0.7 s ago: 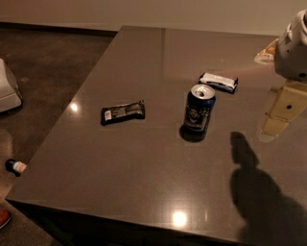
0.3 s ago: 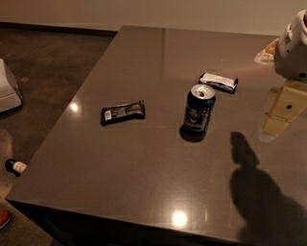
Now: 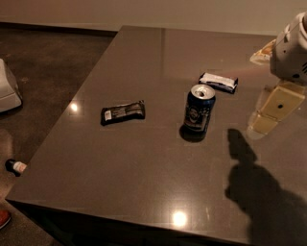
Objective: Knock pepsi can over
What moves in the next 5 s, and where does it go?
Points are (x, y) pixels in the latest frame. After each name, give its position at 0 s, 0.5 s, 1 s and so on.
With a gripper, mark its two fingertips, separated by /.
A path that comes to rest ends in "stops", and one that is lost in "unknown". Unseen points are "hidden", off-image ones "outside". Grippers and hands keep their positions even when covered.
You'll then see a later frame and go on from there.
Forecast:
blue pepsi can: (199, 111) (199, 111) (199, 111) (199, 111) (199, 111) (199, 111) (202, 107) (206, 102) (218, 106) (230, 115) (233, 123)
robot gripper: (253, 135)/(252, 59) (238, 135)/(243, 65) (228, 138)/(233, 72) (220, 139)/(225, 77) (212, 132)/(217, 74) (197, 124)/(201, 80) (193, 116)/(197, 82) (195, 108)/(198, 81) (205, 112)/(207, 85) (216, 122)/(217, 93) (219, 132)/(220, 101)

